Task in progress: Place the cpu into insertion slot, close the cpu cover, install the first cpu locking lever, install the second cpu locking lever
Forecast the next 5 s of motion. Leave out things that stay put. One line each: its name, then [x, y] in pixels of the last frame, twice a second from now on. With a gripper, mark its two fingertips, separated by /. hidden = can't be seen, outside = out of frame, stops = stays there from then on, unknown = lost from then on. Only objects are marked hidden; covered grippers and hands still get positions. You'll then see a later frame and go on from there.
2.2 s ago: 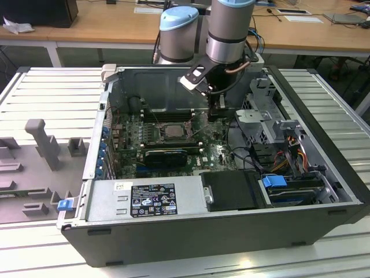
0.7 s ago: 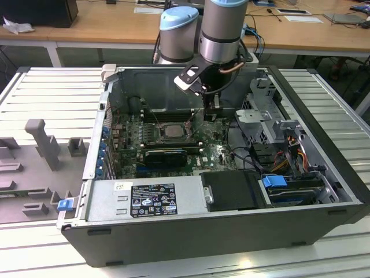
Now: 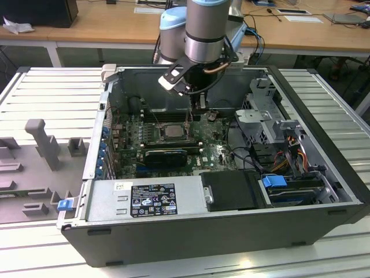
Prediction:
first metal CPU locking lever: [190, 127] [186, 128] [184, 128] [183, 129] [181, 130] [179, 132] [177, 133] stops
gripper: [195, 121]/[195, 121] [189, 123]/[189, 123] [187, 125]/[187, 125] [185, 125]/[185, 125] [181, 125]/[181, 125] [178, 125]/[178, 125] [176, 125]/[176, 125] [176, 124]/[176, 123] [177, 118]/[177, 118] [177, 114]/[177, 114] [177, 111]/[177, 111]

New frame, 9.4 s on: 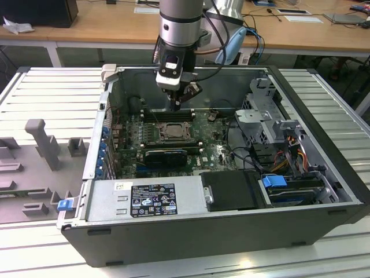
gripper: [175, 111]/[175, 111] [175, 111]/[175, 111] [175, 111]/[175, 111] [175, 111]/[175, 111] [175, 111]/[174, 111] [174, 111]/[174, 111] [174, 111]/[174, 111] [174, 111]/[174, 111] [174, 111]/[173, 111] [172, 111]/[171, 111] [167, 112]/[167, 112]

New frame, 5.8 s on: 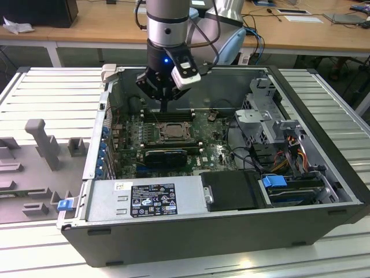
gripper: [164, 112]/[164, 112] [161, 112]/[160, 112] [157, 113]/[156, 113] [153, 113]/[153, 113] [152, 113]/[152, 113] [152, 113]/[152, 113] [149, 113]/[148, 113] [146, 114]/[146, 114] stops

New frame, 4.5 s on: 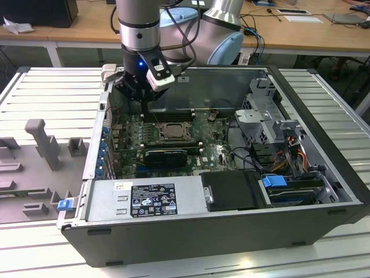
second metal CPU locking lever: [156, 118] [156, 118] [156, 118] [156, 118] [156, 118] [157, 118] [158, 117] [160, 117] [163, 117] [165, 117] [167, 118]
gripper: [145, 113]/[145, 113] [145, 112]/[145, 112] [144, 112]/[144, 112] [145, 112]/[144, 112] [147, 112]/[147, 112] [150, 112]/[150, 112] [154, 112]/[154, 112] [157, 112]/[157, 112] [159, 112]/[159, 112] [164, 111]/[163, 111] [166, 113]/[166, 113]

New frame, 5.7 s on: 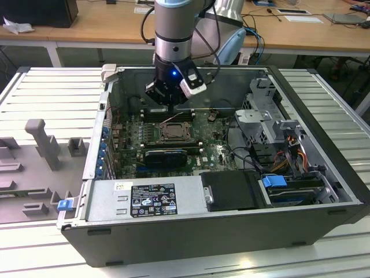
gripper: [170, 115]/[170, 115] [174, 115]/[174, 115] [175, 115]/[175, 115] [176, 116]/[176, 116] [177, 118]/[177, 118] stops

